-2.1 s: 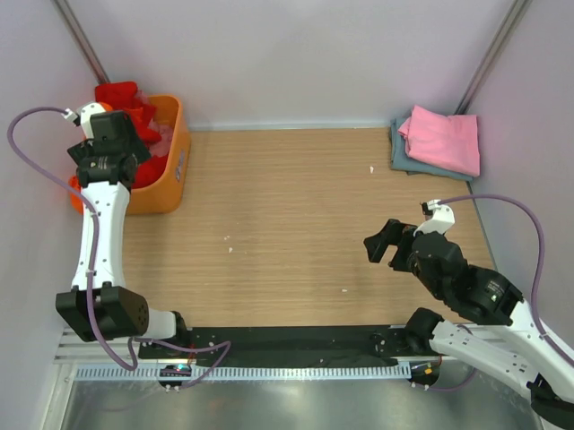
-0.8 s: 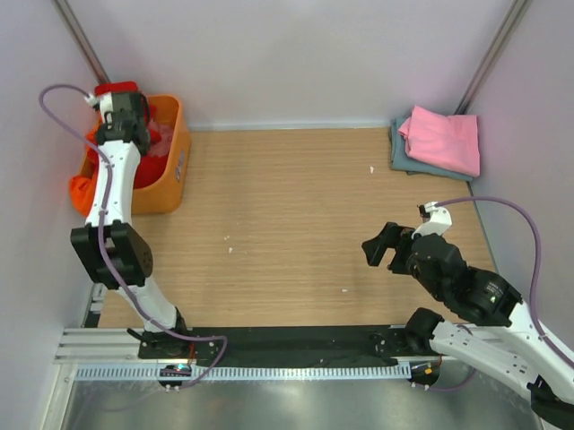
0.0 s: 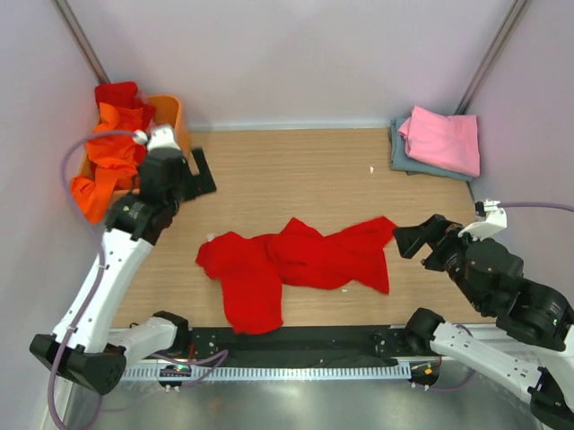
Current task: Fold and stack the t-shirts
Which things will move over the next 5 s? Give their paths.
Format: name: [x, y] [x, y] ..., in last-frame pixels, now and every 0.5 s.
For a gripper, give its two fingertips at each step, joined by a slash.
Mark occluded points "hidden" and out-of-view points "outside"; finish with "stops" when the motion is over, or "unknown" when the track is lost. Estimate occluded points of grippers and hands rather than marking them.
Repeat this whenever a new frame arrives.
red t-shirt: [289, 267] [289, 270] [290, 270] [291, 271] [291, 271] [298, 264] [309, 254] [305, 236] [305, 229] [307, 213] [307, 220]
robot's left gripper: [172, 183]/[207, 173] [198, 253]/[220, 243] [216, 309]/[246, 298] [226, 319]/[253, 311] [243, 313]/[248, 311] [251, 289]/[251, 289] [192, 225]/[192, 225] [152, 170]/[153, 170] [211, 101]/[211, 101] [205, 179]/[233, 173] [218, 171]/[250, 165]
robot's right gripper: [393, 228]/[424, 235] [352, 253]/[385, 260] [351, 281]/[383, 288] [358, 300]/[384, 308] [367, 303]/[367, 303] [363, 264]/[363, 264] [404, 199]/[404, 199] [519, 179]/[519, 179] [405, 120]/[405, 120] [363, 171]/[391, 174] [364, 153]/[398, 161]

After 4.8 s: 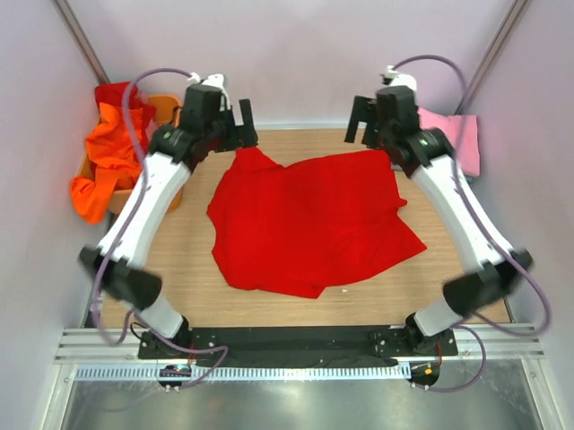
red t-shirt: [307, 220] [307, 220] [307, 220] [307, 220] [307, 220] [307, 220] [307, 220] [308, 225] [311, 240] stops
robot's left gripper: [222, 143]/[256, 138] [225, 256]/[255, 250] [221, 277]/[250, 268] [212, 201]/[235, 187] [236, 170]/[251, 161] [239, 171]/[251, 163] [249, 160]/[249, 160] [247, 173]/[248, 173] [221, 271]/[221, 271] stops
robot's right gripper: [352, 132]/[387, 138] [366, 236]/[397, 242] [352, 256]/[382, 265] [342, 210]/[372, 219] [343, 225]/[373, 233] [345, 225]/[375, 231] [348, 230]/[378, 236] [365, 206]/[397, 216] [344, 169]/[371, 178] [283, 179]/[307, 179] [289, 179]/[309, 178]

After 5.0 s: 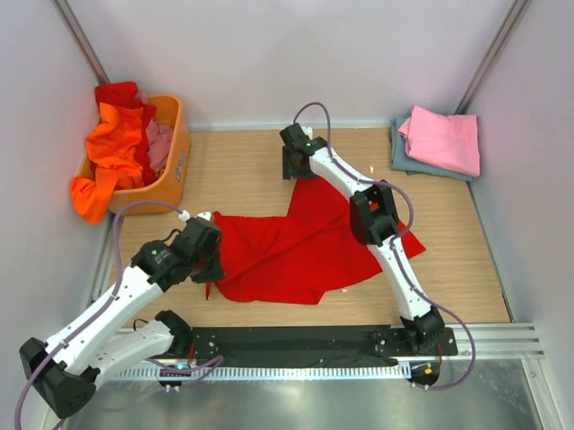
red t-shirt: [312, 244] [312, 245] [274, 229] [343, 268] [324, 295] [310, 273] [296, 249] [295, 248] [295, 248] [286, 228] [283, 218]
robot's left gripper: [222, 274]/[222, 274] [219, 273]/[219, 273] [172, 203]/[173, 203] [97, 216]/[97, 216] [74, 228]/[74, 229] [248, 98]/[248, 99] [250, 160]/[276, 164] [235, 198]/[265, 199] [244, 213]/[272, 213] [236, 185]/[262, 183] [232, 178]/[258, 175]
robot's right gripper: [291, 178]/[308, 177] [305, 181]/[305, 181] [377, 130]/[377, 130] [545, 207]/[545, 207] outside [403, 147]/[403, 147] [374, 159]/[401, 162] [353, 197]/[379, 202] [331, 205]/[357, 209] [329, 180]/[352, 186] [322, 164]/[345, 169]

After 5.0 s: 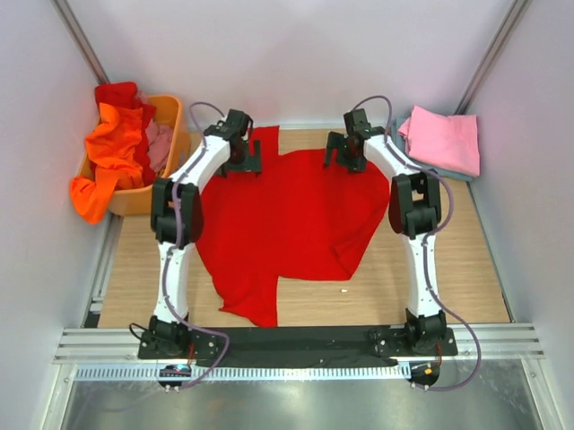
robot's left gripper: [230, 176]/[257, 174] [200, 218]/[234, 216] [193, 244]/[225, 242] [196, 245]/[227, 243] [201, 245]/[232, 245] [204, 246]/[235, 246] stops
robot's right gripper: [324, 166]/[347, 171] [323, 207]/[351, 206] [332, 243]/[352, 238] [348, 246]/[348, 246] [377, 258]/[410, 268] [368, 252]/[390, 259] [365, 265]/[370, 266] [371, 271]/[371, 271] [394, 257]/[398, 260] [392, 253]/[395, 256] [372, 267]/[372, 267]

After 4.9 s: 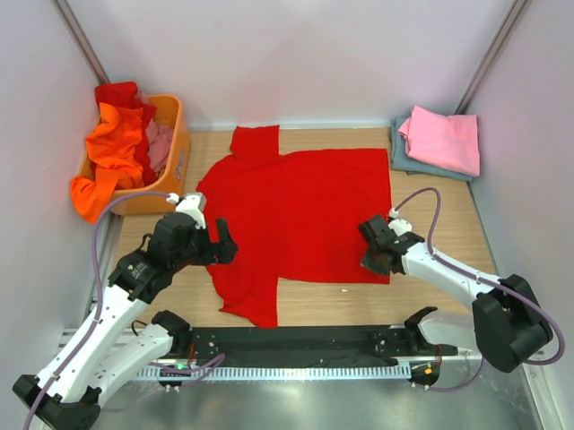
robot's left gripper: [205, 246]/[237, 246] [206, 247]/[237, 247] [206, 247]/[237, 247] [217, 275]/[249, 272] [216, 320]/[251, 315] [213, 317]/[245, 307] [222, 312]/[245, 305] [239, 302]/[239, 302] [227, 302]/[258, 295] [212, 316]/[243, 306] [215, 323]/[244, 313]
robot's right gripper: [369, 266]/[369, 266] [409, 264]/[413, 270] [390, 234]/[406, 249] [297, 257]/[318, 255] [295, 266]/[316, 261] [303, 272]/[324, 267] [305, 275]/[327, 269] [310, 277]/[331, 270] [313, 275]/[335, 268] [315, 276]/[337, 270] [320, 277]/[342, 273]

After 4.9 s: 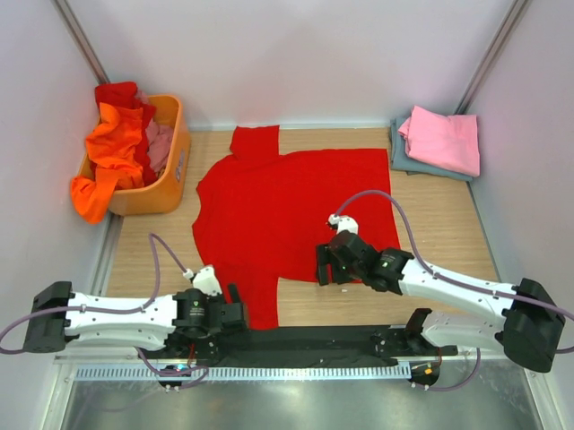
red t-shirt: [291, 221] [291, 221] [291, 221] [291, 221] [291, 221] [291, 221] [291, 223] [293, 221] [294, 212] [294, 206] [294, 204]
robot's left gripper: [212, 323]/[241, 313] [217, 322]/[245, 314] [235, 320]/[243, 318] [245, 315]/[247, 314] [244, 314]/[245, 314] [241, 315]/[243, 314] [237, 318]/[239, 317] [249, 309]/[251, 309] [246, 255]/[248, 255] [235, 221]/[237, 220] [240, 207]/[241, 207]
robot's right gripper: [317, 274]/[339, 270] [324, 277]/[347, 275] [353, 270]/[375, 274] [409, 253]/[422, 271] [398, 275]/[409, 290] [398, 277]/[402, 282] [403, 268]/[403, 268] [406, 268]/[406, 268] [403, 243]/[403, 243] [402, 229]/[402, 229] [401, 227]/[401, 227]

